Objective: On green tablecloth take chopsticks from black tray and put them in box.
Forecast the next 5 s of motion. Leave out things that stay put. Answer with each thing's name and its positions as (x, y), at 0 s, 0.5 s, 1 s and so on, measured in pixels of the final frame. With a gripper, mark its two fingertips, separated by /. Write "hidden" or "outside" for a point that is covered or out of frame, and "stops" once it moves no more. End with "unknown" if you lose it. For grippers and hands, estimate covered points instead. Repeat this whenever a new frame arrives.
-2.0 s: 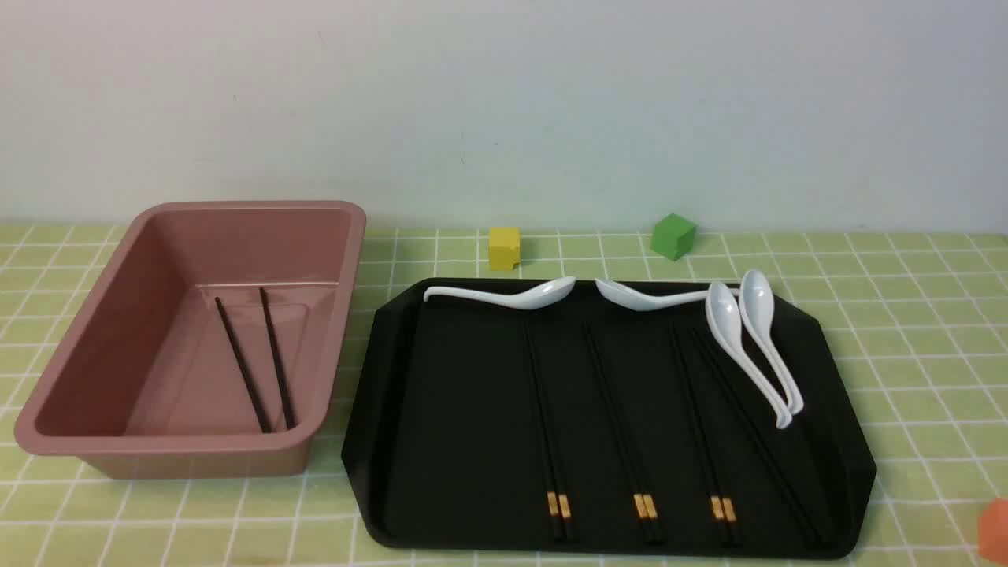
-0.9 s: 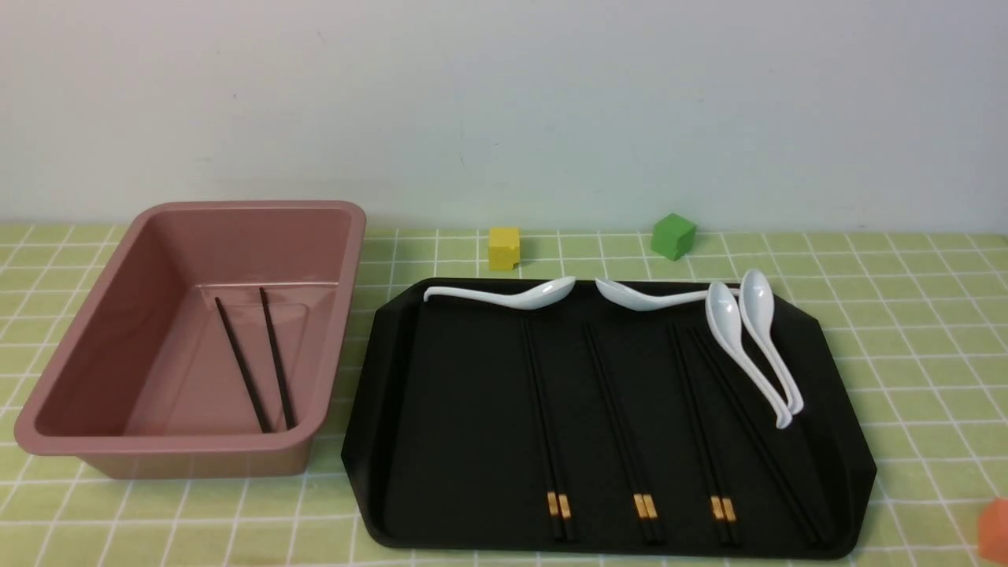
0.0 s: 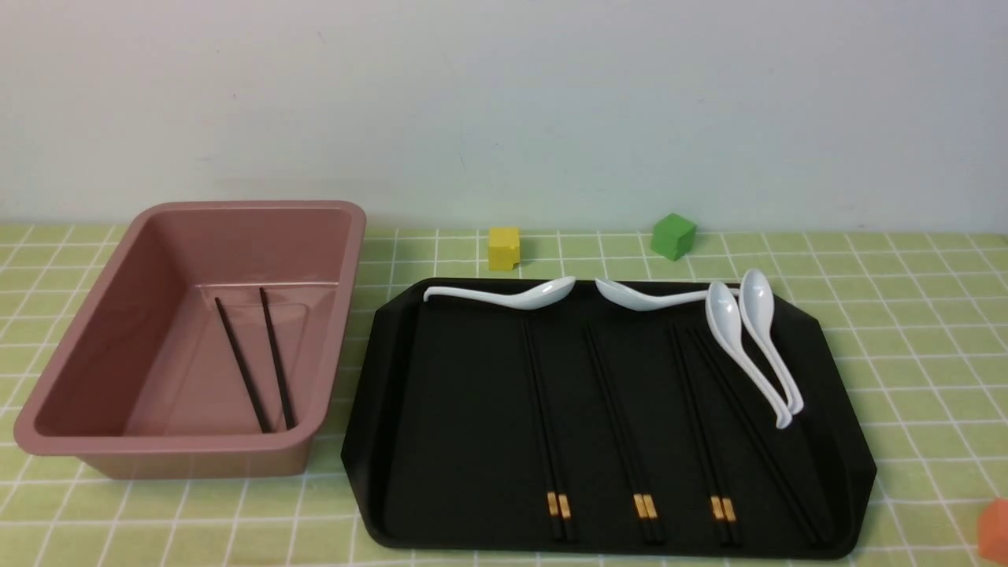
black chopstick with gold band: (540, 433) (540, 433) (540, 433) (540, 433) (540, 433) (540, 433) (540, 433) (543, 432) (545, 429) (493, 378) (315, 276)
black chopstick with gold band: (550, 433) (550, 433) (550, 433) (550, 433) (550, 433) (550, 433) (550, 433) (552, 432) (555, 429) (502, 378) (333, 274)
robot's left gripper: outside outside outside (370, 505)/(382, 501) (469, 485)/(515, 476) (489, 476)/(533, 467) (520, 464)/(561, 451) (547, 464)/(588, 459) (537, 477)/(577, 474) (542, 430)/(560, 429) (255, 299)/(274, 297)

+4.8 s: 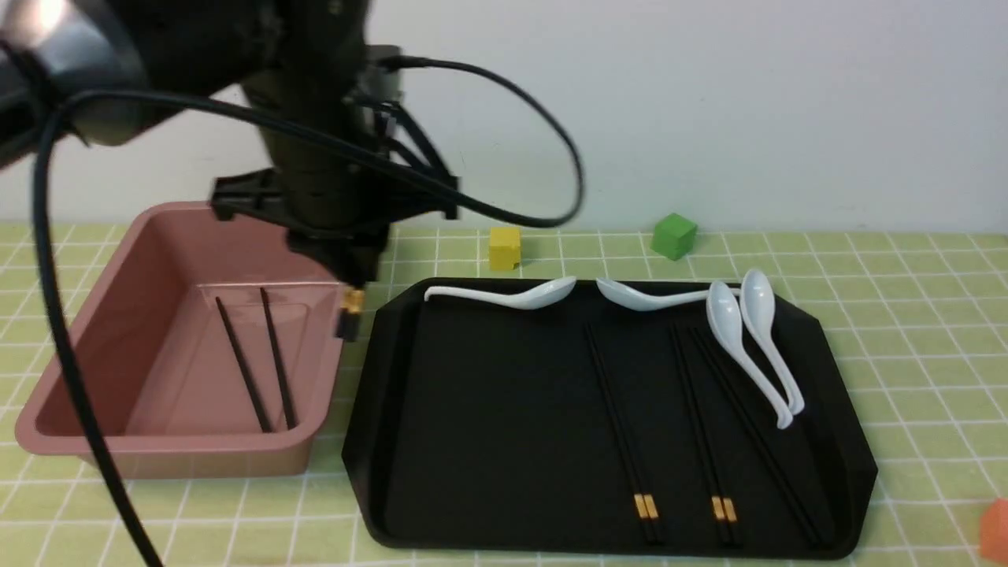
black chopstick with gold band: (340, 239) (278, 331) (256, 365) stops
black chopstick with gold band: (350, 239) (309, 325) (297, 358) stops
black chopstick with gold band: (243, 365) (245, 365) (222, 363) (206, 361) stops
robot's left gripper: (346, 271)/(365, 271) (238, 319)/(260, 318) (196, 261)/(207, 261) outside (29, 565)/(29, 565) outside (69, 565)/(69, 565) outside stops

